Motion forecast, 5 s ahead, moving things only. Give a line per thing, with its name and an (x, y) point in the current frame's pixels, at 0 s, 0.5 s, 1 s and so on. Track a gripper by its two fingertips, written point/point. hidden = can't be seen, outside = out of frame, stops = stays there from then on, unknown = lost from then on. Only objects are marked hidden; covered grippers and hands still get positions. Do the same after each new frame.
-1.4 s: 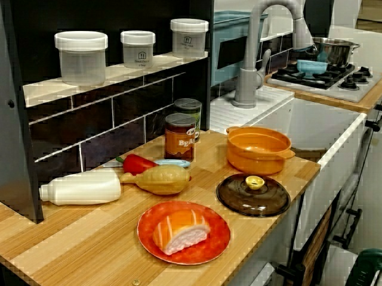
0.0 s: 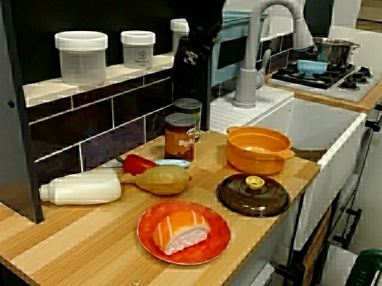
black robot gripper: (178, 79)/(184, 89) (198, 94)/(208, 105) (192, 107)/(214, 123) (178, 123)/(216, 135) (163, 133)/(205, 147) (166, 136)/(200, 161) (161, 144)/(191, 171) (164, 163)/(191, 191) (172, 190)/(198, 216) (170, 193)/(196, 219) (169, 196)/(194, 222)

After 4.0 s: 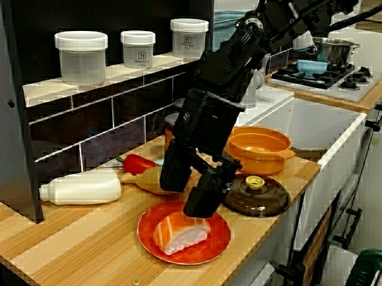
salmon sushi toy: (181, 231) (181, 231) (181, 231) (181, 231) (181, 231) (180, 229) (179, 226) (179, 214) (189, 163) (209, 144) (228, 126)
black robot gripper: (172, 190)/(198, 216) (170, 193)/(196, 219) (169, 196)/(194, 222) (167, 200)/(192, 225) (175, 207)/(198, 232) (177, 212)/(198, 236) (174, 215)/(193, 238) (174, 209)/(191, 228) (183, 161)/(200, 176) (203, 143)/(217, 157) (223, 125)/(234, 138)

